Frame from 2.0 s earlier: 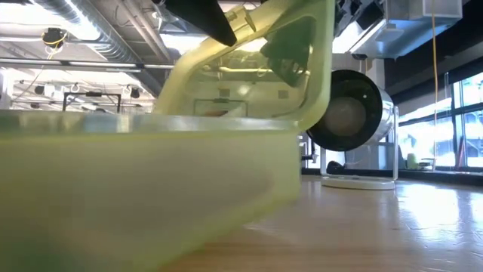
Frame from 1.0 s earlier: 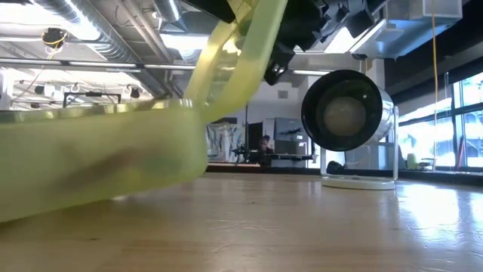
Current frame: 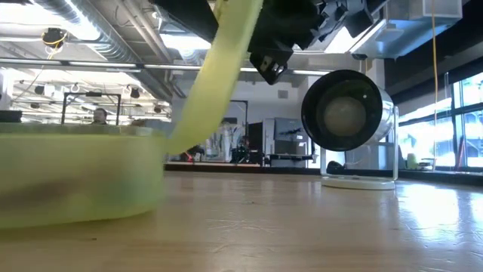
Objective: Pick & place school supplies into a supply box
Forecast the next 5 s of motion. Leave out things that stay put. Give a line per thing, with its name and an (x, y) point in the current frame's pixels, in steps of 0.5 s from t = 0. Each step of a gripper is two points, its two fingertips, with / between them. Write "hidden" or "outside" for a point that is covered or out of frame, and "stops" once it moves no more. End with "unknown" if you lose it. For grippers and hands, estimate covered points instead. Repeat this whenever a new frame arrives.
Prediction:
translucent green supply box with hinged lid: (107, 140) (104, 144) (107, 144) (107, 144) (107, 144) (113, 148) (120, 154) (133, 165) (151, 182) stops
round black and silver lamp on white stand: (351, 125) (351, 125) (351, 125) (351, 125) (351, 125) (351, 125) (351, 125) (352, 125) (355, 125) (361, 125) (361, 125)
robot's left gripper: (222, 47)/(222, 44) (222, 52)/(221, 48) (221, 58)/(219, 53) (222, 57)/(219, 53) (222, 57)/(219, 53) (222, 56)/(220, 53) (220, 55)/(220, 54) (216, 55)/(216, 55) (125, 31)/(125, 31) outside outside
robot's right gripper: (240, 29)/(236, 40) (239, 27)/(235, 39) (239, 27)/(235, 38) (238, 25)/(234, 37) (236, 21)/(232, 34) (236, 20)/(232, 33) (236, 20)/(232, 32) (244, 28)/(240, 39) (284, 81)/(280, 91) (283, 66)/(278, 76) (282, 10)/(279, 19)

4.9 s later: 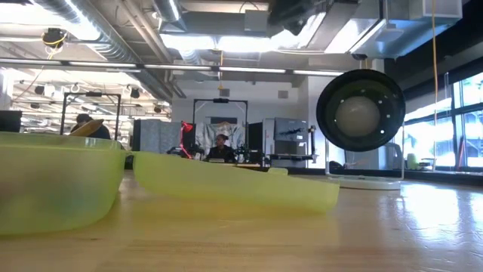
translucent green supply box with hinged lid: (151, 184) (156, 184) (161, 185) (177, 187) (181, 187) (185, 188) (187, 189) (183, 163) (181, 170) (166, 140) (113, 147)
robot's left gripper: outside outside outside (52, 168)/(53, 168) (48, 175)/(48, 175) (44, 177)/(44, 177) (41, 181)/(41, 181) (38, 184)/(38, 184) (28, 186)/(28, 186) (19, 188)/(19, 188) (38, 184)/(38, 184)
robot's right gripper: (275, 12)/(272, 22) (328, 38)/(323, 48) (408, 67)/(401, 77) (420, 141)/(411, 142) (429, 193)/(419, 191) (411, 204)/(377, 204) (388, 255)/(342, 223) (335, 218)/(306, 197) (322, 194)/(300, 185) (306, 130)/(287, 140) (228, 36)/(234, 71)

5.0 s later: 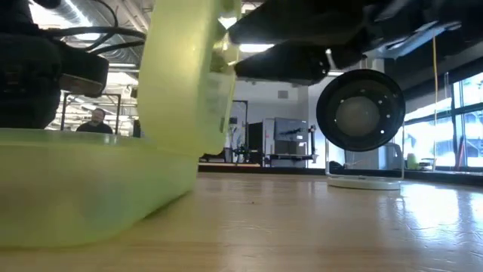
translucent green supply box with hinged lid: (113, 147) (117, 147) (121, 147) (120, 158) (117, 171) (116, 172) (119, 172) (127, 171) (134, 171) stops
robot's left gripper: (38, 184)/(38, 184) (103, 161)/(104, 161) (76, 172)/(76, 172) (80, 124)/(80, 124) (134, 52)/(134, 52) (107, 52)/(107, 52) (129, 50)/(129, 50) (102, 146)/(102, 146) (116, 71)/(116, 70) outside outside
robot's right gripper: (228, 36)/(234, 71) (182, 43)/(199, 79) (180, 81)/(198, 111) (168, 66)/(189, 99) (127, 133)/(166, 144) (135, 161)/(171, 162) (133, 171)/(171, 169) (129, 167)/(169, 166) (146, 97)/(174, 112) outside outside

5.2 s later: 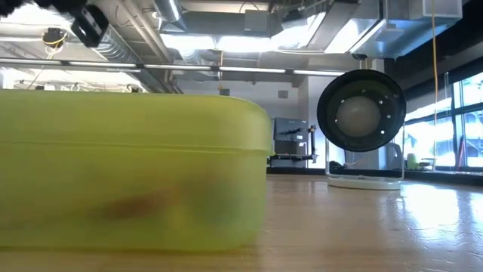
robot's left gripper: outside (121, 14)/(121, 13) (131, 35)/(131, 35) (136, 45)/(136, 44) (137, 48)/(137, 47) (137, 48)/(137, 47) (137, 49)/(137, 48) (123, 70)/(123, 70) stops
robot's right gripper: outside outside outside/(479, 11) outside/(435, 29) outside/(416, 28) outside/(429, 23) outside/(417, 43) outside/(423, 49) stops

